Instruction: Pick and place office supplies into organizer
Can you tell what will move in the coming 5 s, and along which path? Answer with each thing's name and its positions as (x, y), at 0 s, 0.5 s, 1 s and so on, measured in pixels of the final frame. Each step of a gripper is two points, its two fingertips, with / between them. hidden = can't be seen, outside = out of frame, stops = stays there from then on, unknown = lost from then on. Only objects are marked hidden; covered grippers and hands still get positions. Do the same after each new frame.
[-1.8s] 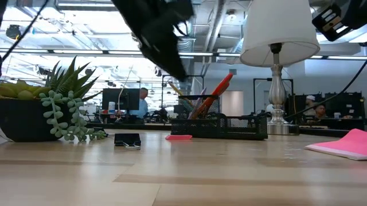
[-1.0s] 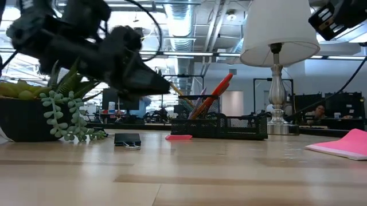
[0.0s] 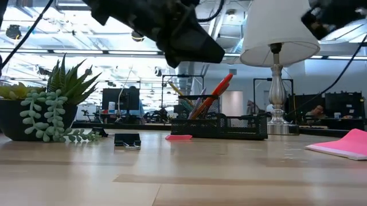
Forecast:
potted succulent plant: (44, 106) (44, 106) (44, 106) (31, 107) (32, 108) (35, 108) (35, 107) (39, 106) stops
robot's left gripper: (222, 58)/(224, 54) (171, 24)/(174, 21) outside outside outside outside outside outside outside (172, 57)/(177, 53) (180, 107)/(186, 108)
robot's right gripper: (335, 12)/(320, 24) (240, 37)/(237, 44) (137, 84)/(137, 84) (73, 108)/(73, 108) (47, 81)/(47, 81) (56, 95)/(56, 95) (71, 88)/(71, 88) (96, 100)/(96, 100) (193, 23)/(193, 23) outside outside

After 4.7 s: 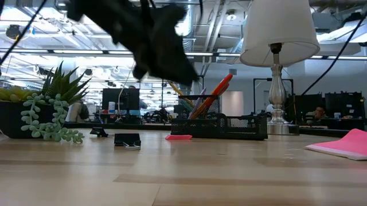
pink eraser: (178, 137) (178, 137) (178, 136) (183, 125) (190, 112) (196, 96) (197, 106) (205, 126) (197, 132) stops
robot's left gripper: (191, 81)/(198, 78) (181, 116)/(187, 116) (179, 133)/(184, 136) (178, 135)/(182, 138) (192, 115)/(192, 116) (198, 100)/(198, 101) (198, 103)/(200, 104) (196, 104)/(200, 105) (124, 123)/(126, 125) (96, 118)/(100, 122) (96, 121)/(104, 125)

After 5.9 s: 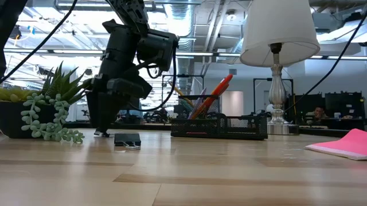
black binder clip: (102, 132) (103, 131) (103, 131) (114, 125) (166, 100) (187, 89) hidden hidden hidden hidden hidden
robot's left gripper: (92, 126)/(99, 131) (97, 126)/(104, 131) (98, 129)/(104, 134) (98, 137)/(103, 140) (176, 94)/(181, 93) (189, 101)/(194, 102) (185, 114)/(190, 118) (164, 57)/(170, 56) (113, 32)/(112, 30) (123, 99)/(91, 110) (144, 116)/(112, 120)
robot's right gripper: outside outside outside outside outside outside outside outside (306, 15)/(306, 15) outside outside

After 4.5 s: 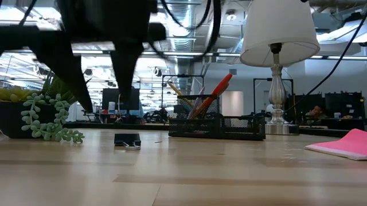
black binder clip: (127, 141) (127, 141) (129, 141) (130, 141) (130, 141) (128, 141) (146, 129) (178, 110) (187, 115) (191, 123) (196, 126)
robot's left gripper: (123, 99)/(91, 110) (144, 116)/(112, 120) (149, 117)/(116, 121) (143, 134)/(109, 139) (143, 142)/(110, 148) (141, 145)/(108, 149) (142, 140)/(125, 143) (181, 104)/(172, 109) (187, 110)/(178, 117) (190, 108)/(185, 117) (191, 106)/(193, 116)
robot's right gripper: outside outside outside outside outside outside outside (290, 7)/(290, 7) (288, 21)/(288, 21) (355, 2)/(355, 2) outside

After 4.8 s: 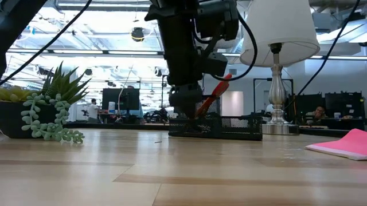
multicolored sticky note pad: (347, 145) (347, 145) (347, 145) (345, 146) (342, 146) (334, 144) (257, 112) (234, 84) (241, 112) (241, 125) (241, 128)
robot's left gripper: (191, 107)/(191, 117) (193, 105)/(201, 113) (191, 96)/(205, 102) (186, 101)/(199, 108) (186, 103)/(199, 110) (186, 104)/(200, 110) (188, 103)/(201, 110) (187, 108)/(200, 114) (187, 108)/(200, 115) (164, 97)/(173, 105) (129, 1)/(135, 0)
robot's right gripper: outside outside outside outside/(364, 126) outside/(360, 147) (359, 156)/(329, 139) (263, 108)/(263, 107) (243, 85)/(243, 85) (255, 112)/(254, 110) (259, 89)/(255, 84) (297, 14)/(294, 12)

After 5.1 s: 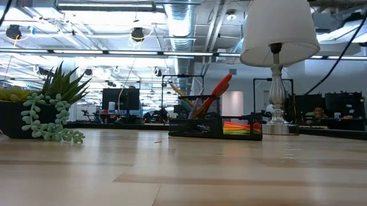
robot's left gripper: outside (120, 6)/outside (146, 20)/(137, 7) outside (92, 5)/outside (84, 9)/outside (87, 37)/(70, 27) (90, 41)/(76, 32) stops
robot's right gripper: (309, 2)/(305, 3) (327, 6)/(321, 12) (321, 8)/(316, 15) (324, 26)/(319, 31) (322, 25)/(317, 31) (316, 45)/(314, 49) (332, 43)/(325, 47) outside/(364, 14) (361, 14)/(345, 20) (359, 17)/(343, 23) (360, 17)/(344, 23)

